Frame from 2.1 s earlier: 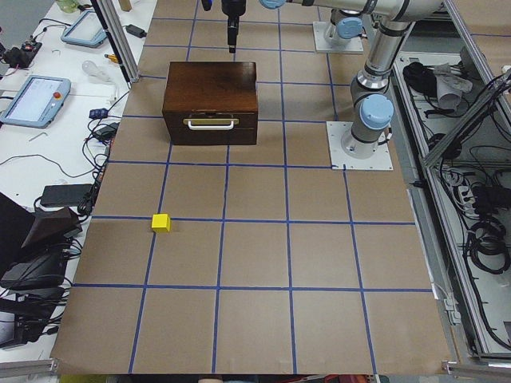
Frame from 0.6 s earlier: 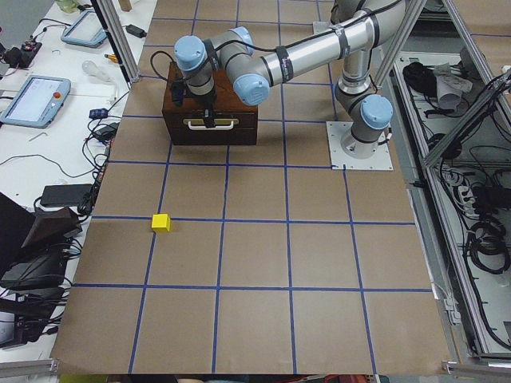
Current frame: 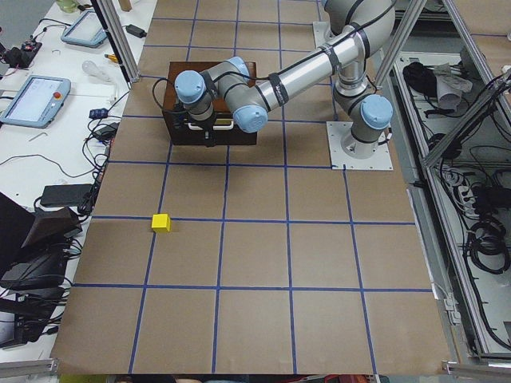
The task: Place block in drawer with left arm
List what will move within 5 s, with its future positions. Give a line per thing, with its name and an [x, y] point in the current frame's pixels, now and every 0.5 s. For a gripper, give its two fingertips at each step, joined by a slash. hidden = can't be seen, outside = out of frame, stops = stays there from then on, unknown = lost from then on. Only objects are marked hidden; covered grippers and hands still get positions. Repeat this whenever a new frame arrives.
wooden drawer with white handle: [211, 118] [211, 118] [211, 118] [211, 118] [211, 118] [211, 120] [211, 124] [211, 129] [211, 134] [211, 137] [211, 140]
black robot gripper: [209, 145]/[209, 126] [209, 147]/[209, 128] [209, 150]/[209, 130] [209, 152]/[209, 132] [210, 153]/[210, 133] [210, 159]/[210, 138] [212, 165]/[212, 144] [213, 173]/[213, 152] [215, 181]/[214, 159] [216, 186]/[215, 163] [216, 188]/[215, 166]

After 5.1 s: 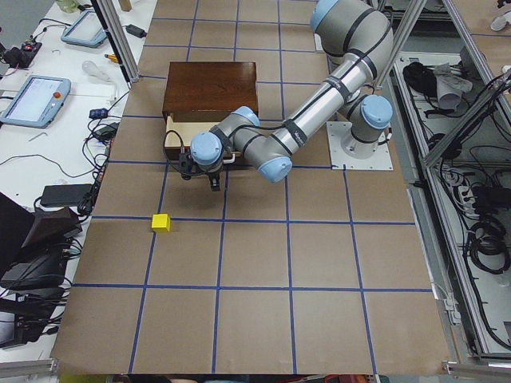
black robot gripper: [216, 189]/[215, 167] [210, 186]/[209, 164] [198, 195]/[203, 175] [185, 205]/[196, 187] [172, 215]/[190, 200] [163, 217]/[184, 207] [153, 218]/[178, 213] [148, 219]/[174, 218] [148, 221]/[173, 219] stops

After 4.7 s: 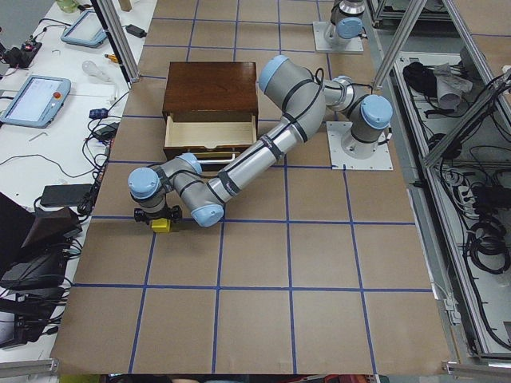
yellow block: [161, 223] [161, 223] [161, 224] [164, 211] [168, 192] [184, 170] [199, 147] [212, 129] [214, 135] stops
black robot gripper: [148, 223]/[172, 222] [149, 224]/[171, 222] [151, 224]/[170, 223] [155, 211]/[173, 209] [159, 192]/[177, 190] [174, 169]/[192, 167] [190, 147]/[207, 145] [203, 128]/[221, 126] [205, 134]/[223, 132] [206, 137]/[224, 136] [205, 137]/[226, 135]

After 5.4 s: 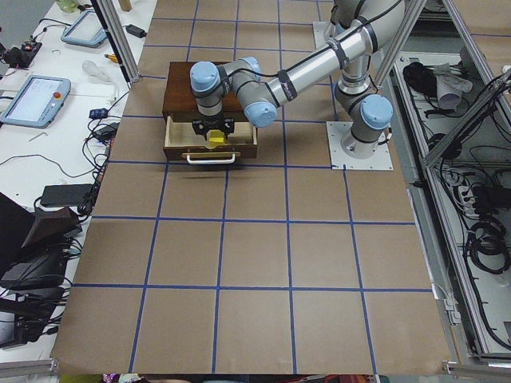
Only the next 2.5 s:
black robot gripper: [204, 136]/[227, 135] [213, 113]/[232, 108] [222, 90]/[238, 82] [229, 74]/[241, 64] [234, 68]/[241, 56] [239, 62]/[240, 48]

